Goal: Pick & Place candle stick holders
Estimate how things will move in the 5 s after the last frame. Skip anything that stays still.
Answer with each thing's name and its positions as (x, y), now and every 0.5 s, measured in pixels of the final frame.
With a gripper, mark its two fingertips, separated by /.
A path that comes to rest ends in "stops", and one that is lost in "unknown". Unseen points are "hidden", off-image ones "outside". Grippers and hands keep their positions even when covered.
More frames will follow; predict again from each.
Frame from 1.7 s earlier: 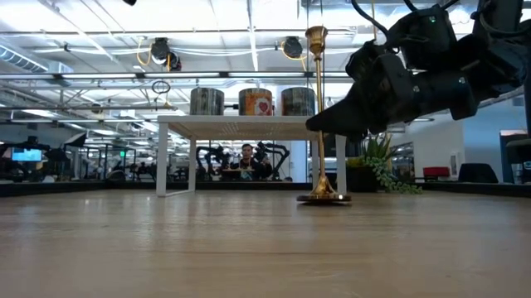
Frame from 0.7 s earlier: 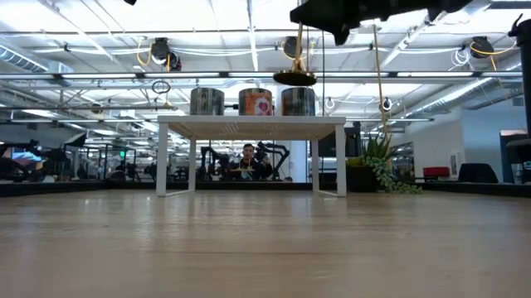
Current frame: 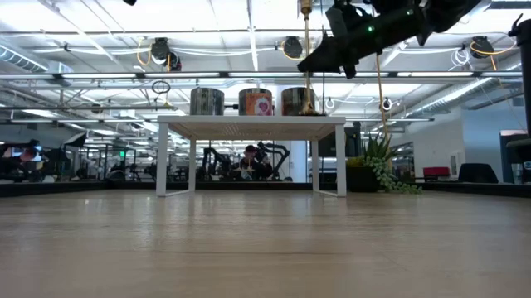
robot's left gripper: outside outside outside outside outside (146, 23)/(137, 14) (30, 50)/outside outside outside outside outside
robot's right gripper: (299, 67)/(300, 67) (300, 69)/(301, 69) (299, 68)/(302, 71) (300, 65)/(305, 70) (320, 47)/(322, 54) (338, 43)/(336, 52) (344, 58)/(340, 67) (336, 42)/(333, 52) stops

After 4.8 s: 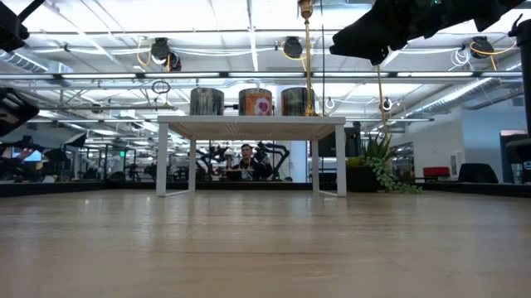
black candlestick holder: hidden hidden (112, 35) (161, 33) (189, 61) (194, 71) stops
robot's left gripper: outside outside outside (178, 16)/(178, 15) (199, 70)/(200, 69) (207, 85)/(208, 85) (204, 90)/(205, 89) (203, 91)/(205, 89) (203, 91)/(205, 90) (201, 93)/(206, 88) (198, 67)/(201, 59)
robot's right gripper: (335, 39)/(332, 49) (335, 39)/(332, 49) (335, 38)/(332, 48) (332, 30)/(329, 41) (327, 47)/(325, 56) (327, 47)/(325, 56) (327, 47)/(325, 56) (327, 47)/(325, 56) (329, 46)/(325, 55) (362, 48)/(349, 59) (445, 51)/(414, 66)

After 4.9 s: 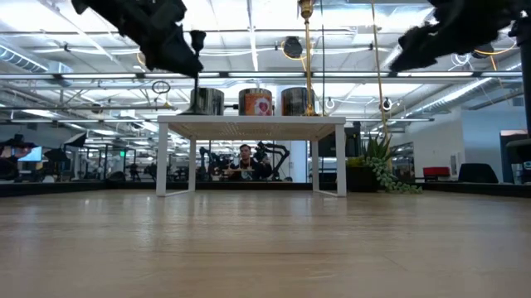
gold candlestick holder: hidden hidden hidden hidden hidden hidden hidden (521, 132) (374, 79) (259, 39) (265, 49)
robot's left gripper: (200, 76)/(204, 70) (189, 36)/(190, 24) (189, 27)/(190, 13) (189, 27)/(190, 11) (189, 27)/(190, 12) (189, 27)/(190, 12) (189, 28)/(190, 13) (189, 27)/(190, 13) (188, 31)/(188, 18) (184, 38)/(184, 26) (185, 37)/(184, 25)
robot's right gripper: (417, 56)/(394, 67) outside outside outside outside outside outside outside outside outside (259, 35)/(259, 35)

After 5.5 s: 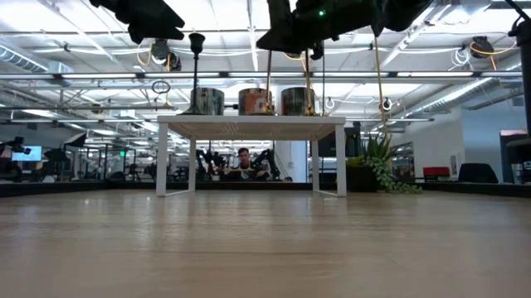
robot's left gripper: (185, 37)/(184, 25) (185, 37)/(184, 25) (185, 37)/(184, 25) (182, 47)/(181, 36) (199, 54)/(197, 42) (202, 44)/(199, 30) (202, 44)/(199, 30) (207, 35)/(206, 19) (248, 33)/(249, 19) (263, 49)/(267, 39) (269, 39)/(270, 30)
robot's right gripper: (260, 44)/(260, 44) (260, 47)/(262, 48) (258, 47)/(264, 50) (258, 50)/(265, 54) (254, 45)/(263, 49) (255, 44)/(264, 48) (258, 37)/(266, 42) (260, 38)/(268, 43) (263, 41)/(267, 44) (264, 42)/(265, 42) (257, 33)/(257, 34)

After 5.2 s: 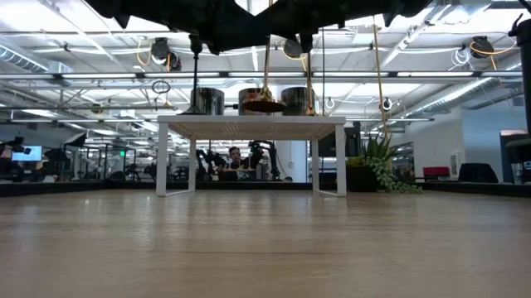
gold candlestick holder: (268, 44) (268, 35) (270, 37) (271, 39) (270, 35) (267, 31) (266, 34) (263, 37) (259, 45) (260, 55) (260, 56)
robot's left gripper: (269, 38)/(270, 29) (271, 28)/(273, 17) (271, 30)/(272, 17) (269, 39)/(271, 24) (270, 27)/(274, 12) (272, 18)/(273, 17) (272, 22)/(272, 21) (271, 24)/(271, 23) (261, 43)/(261, 42) (268, 57)/(268, 57) (266, 62)/(267, 62)
robot's right gripper: (252, 25)/(252, 25) (249, 7)/(249, 7) (249, 10)/(250, 11) (250, 14)/(250, 14) (249, 8)/(249, 9) outside outside/(249, 5) (270, 8)/(272, 23) (283, 13)/(283, 27) (282, 8)/(282, 22) (282, 8)/(282, 23)

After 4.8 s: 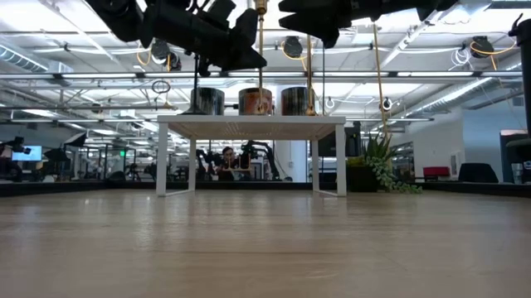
robot's left gripper: (266, 62)/(266, 62) (264, 63)/(268, 61) (263, 63)/(271, 58) (258, 57)/(269, 52) (259, 53)/(270, 48) (264, 40)/(274, 33) (219, 0)/outside outside (141, 27)/(139, 24) (138, 50)/(137, 49) (136, 62)/(136, 62)
robot's right gripper: (282, 8)/(282, 23) (282, 8)/(282, 23) (282, 8)/(282, 23) (282, 8)/(282, 23) (282, 8)/(282, 23) (282, 8)/(282, 23) outside/(313, 5) outside (421, 8)/(399, 26) (431, 25)/(409, 42) (435, 48)/(412, 61)

